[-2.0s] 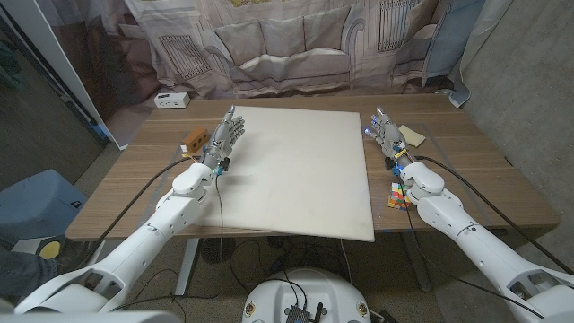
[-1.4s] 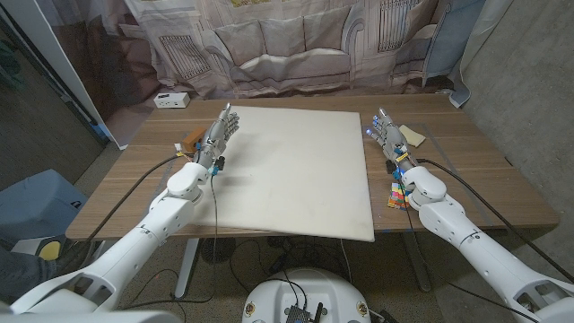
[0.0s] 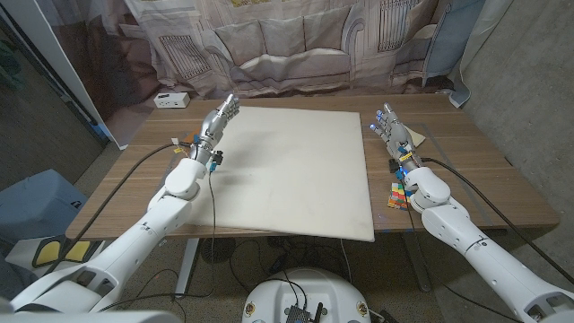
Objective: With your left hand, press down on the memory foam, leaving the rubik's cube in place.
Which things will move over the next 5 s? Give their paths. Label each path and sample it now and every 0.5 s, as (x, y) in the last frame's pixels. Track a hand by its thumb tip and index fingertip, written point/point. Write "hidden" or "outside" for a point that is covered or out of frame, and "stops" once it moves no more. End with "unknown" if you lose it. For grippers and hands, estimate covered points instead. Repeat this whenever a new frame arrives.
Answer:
left robot hand: (231, 95)/(237, 99) (247, 99)/(240, 100) (257, 105)/(249, 101) (264, 112)/(255, 103) (270, 117)/(261, 107) (277, 123)/(267, 111) (283, 128)/(272, 115) (287, 134)/(276, 120) (290, 139)/(279, 125) (294, 145)/(282, 129) (297, 152)/(285, 134)

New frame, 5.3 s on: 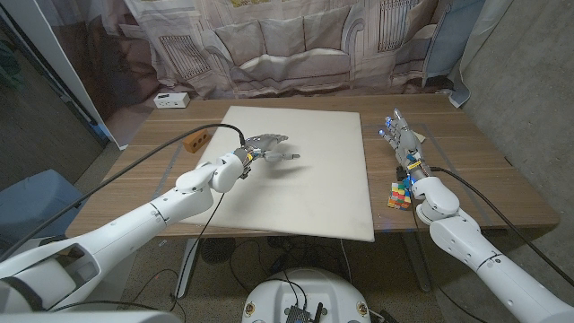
left robot hand: (299, 156)/(287, 137) (300, 161)/(288, 141) (300, 167)/(290, 144) (301, 169)/(291, 147) (302, 170)/(292, 150) stops

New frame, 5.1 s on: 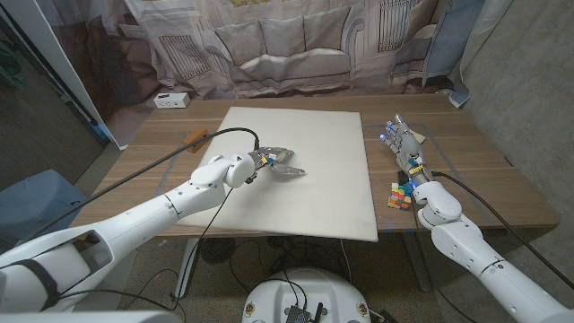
left robot hand: (304, 172)/(294, 153) (304, 169)/(293, 150) (302, 165)/(291, 147) (302, 161)/(291, 142) (300, 154)/(289, 136) (297, 145)/(284, 130) (290, 136)/(279, 124) (285, 128)/(274, 119) (279, 120)/(270, 115) (272, 115)/(267, 113) (265, 109)/(262, 111)

